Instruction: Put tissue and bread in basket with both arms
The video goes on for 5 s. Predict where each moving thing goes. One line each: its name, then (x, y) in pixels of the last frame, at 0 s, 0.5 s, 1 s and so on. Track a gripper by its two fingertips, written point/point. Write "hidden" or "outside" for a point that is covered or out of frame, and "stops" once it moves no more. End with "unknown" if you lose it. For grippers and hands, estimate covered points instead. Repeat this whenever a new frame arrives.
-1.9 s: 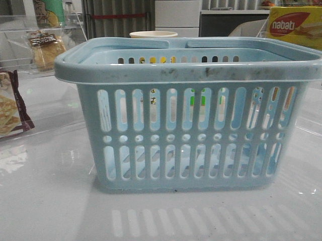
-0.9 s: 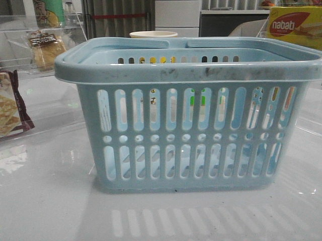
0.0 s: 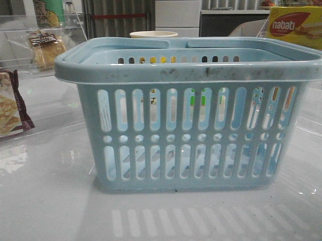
black tissue pack: hidden hidden hidden hidden hidden hidden hidden hidden (219, 63) (222, 161) (221, 162)

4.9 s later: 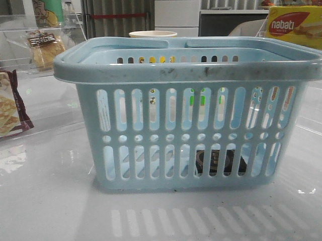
bread in clear wrapper: (47, 50) (47, 50) (47, 50) (47, 50) (48, 49) (40, 24) hidden (164, 1) (159, 74) (154, 133) (152, 134)
left gripper: outside outside outside (11, 44)/(48, 46) (28, 57)/(51, 58) outside outside outside (142, 53)/(167, 59) outside outside

